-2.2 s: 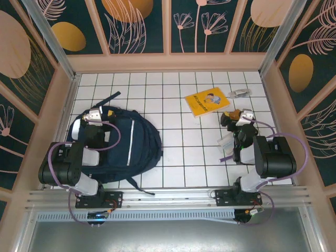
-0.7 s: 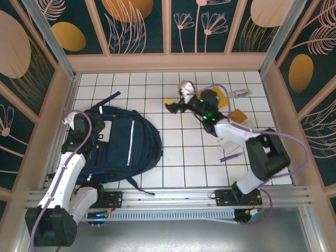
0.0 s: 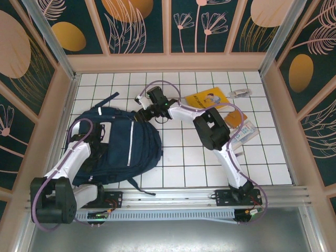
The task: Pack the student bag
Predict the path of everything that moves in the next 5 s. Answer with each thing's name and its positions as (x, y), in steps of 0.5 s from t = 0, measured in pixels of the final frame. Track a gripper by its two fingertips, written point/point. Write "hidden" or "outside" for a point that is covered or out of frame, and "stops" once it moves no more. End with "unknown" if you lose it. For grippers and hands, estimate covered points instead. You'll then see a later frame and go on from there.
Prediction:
navy blue backpack: (114, 145) (121, 135) (121, 133) (118, 135) (117, 135) (121, 126) (132, 109) (140, 108) (143, 109) stops
left gripper: (97, 164)/(87, 168) (102, 133)/(96, 135) (121, 102)/(118, 106) (139, 105)/(135, 109) (150, 120)/(144, 122) (149, 116)/(146, 117) (154, 108)/(151, 110) (161, 105)/(158, 108) (164, 106)/(162, 109) stops
right gripper: (135, 120)/(134, 113) (147, 120)/(146, 115) (160, 123)/(162, 115) (169, 120)/(174, 111) (173, 115)/(179, 106) (169, 114)/(175, 106) (159, 117)/(163, 106) (161, 118)/(165, 108) (165, 114)/(170, 106) (166, 111)/(172, 105) (167, 113)/(171, 108)

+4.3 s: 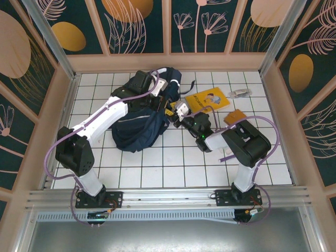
left gripper: (167, 104)/(165, 108) (167, 104)/(164, 108) (166, 104)/(164, 109) (167, 109)/(164, 113) (166, 112)/(163, 116) (164, 111)/(162, 115) (163, 111)/(161, 115) (163, 111)/(161, 115) (164, 110)/(162, 114) (163, 104)/(162, 109) (164, 92)/(163, 97)
right gripper: (165, 111)/(172, 104) (166, 112)/(171, 107) (167, 114)/(171, 110) (167, 115)/(171, 112) (167, 115)/(170, 112) (167, 116)/(170, 113) (165, 118)/(168, 115) (164, 119)/(167, 116) (163, 121)/(165, 118) (154, 126)/(156, 123) (150, 136)/(151, 133)

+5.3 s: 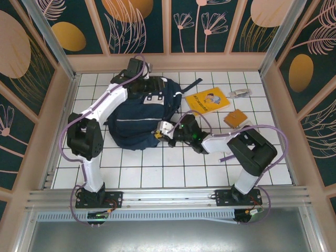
navy blue backpack: (143, 112) (145, 108) (147, 105) (150, 102) (153, 100) (156, 98) (149, 107) (134, 121) (130, 119) (129, 115) (130, 114)
left gripper: (164, 81)/(163, 87) (156, 94)/(154, 98) (147, 107)/(145, 110) (141, 116)/(138, 118) (145, 110)/(142, 112) (149, 103)/(146, 106) (151, 104)/(149, 108) (152, 110)/(151, 114) (152, 105)/(152, 110) (152, 101)/(153, 105) (152, 97)/(153, 101)
right gripper: (155, 135)/(156, 132) (161, 131)/(163, 127) (167, 126)/(169, 123) (171, 123)/(173, 119) (165, 121)/(169, 116) (160, 120)/(164, 113) (163, 116)/(166, 110) (173, 110)/(172, 106) (173, 117)/(173, 113) (163, 132)/(165, 128) (161, 138)/(164, 132)

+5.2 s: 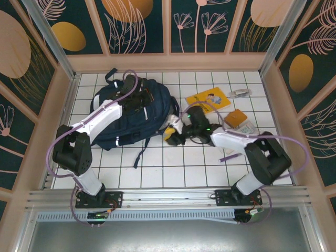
navy blue backpack: (131, 114) (134, 113) (137, 109) (139, 106) (139, 107) (138, 106) (136, 104) stops
left gripper: (151, 95)/(153, 99) (154, 94)/(155, 99) (156, 90)/(156, 95) (153, 86)/(153, 91) (151, 83)/(151, 88) (160, 117)/(160, 122) (160, 125)/(160, 129) (156, 125)/(156, 128) (151, 124)/(150, 128) (152, 126)/(152, 130) (154, 128)/(153, 133)
right gripper: (164, 138)/(167, 130) (174, 107)/(174, 103) (167, 108)/(168, 105) (169, 106)/(169, 103) (168, 106)/(169, 103) (166, 106)/(166, 103) (162, 107)/(162, 105) stops

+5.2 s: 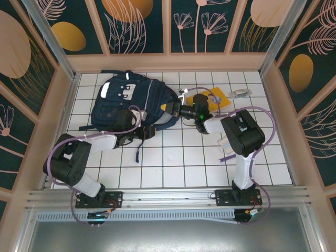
left gripper: (155, 129)/(154, 134) (154, 128)/(153, 132) (155, 128)/(154, 132) (153, 129)/(152, 132) (148, 130)/(147, 133) (133, 133)/(132, 137) (126, 123)/(125, 132) (147, 105)/(145, 114) (158, 100)/(156, 106) (154, 104)/(152, 108) (151, 108)/(148, 110)
right gripper: (161, 108)/(161, 106) (160, 109)/(160, 107) (159, 109)/(160, 107) (159, 109)/(160, 107) (160, 110)/(160, 108) (161, 111)/(161, 108) (157, 113)/(158, 110) (168, 112)/(169, 108) (184, 109)/(185, 104) (195, 105)/(196, 100) (206, 102)/(208, 96)

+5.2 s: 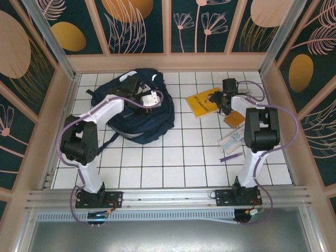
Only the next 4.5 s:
yellow book: (207, 102) (199, 109) (191, 115) (189, 117) (190, 118) (191, 121) (190, 122) (184, 114) (175, 93) (165, 75)
left gripper: (149, 110)/(146, 111) (168, 108)/(164, 111) (188, 106)/(183, 110) (191, 108)/(187, 113) (191, 111)/(188, 117) (190, 117)/(187, 122) (188, 119)/(186, 123) (183, 110)/(182, 114) (175, 94)/(173, 98) (165, 79)/(163, 83)
right gripper: (210, 100)/(213, 95) (204, 107)/(206, 102) (198, 115)/(199, 110) (199, 116)/(201, 110) (202, 115)/(205, 109) (200, 118)/(203, 112) (199, 119)/(201, 113) (198, 116)/(199, 109) (200, 111)/(198, 100) (198, 103)/(196, 89)

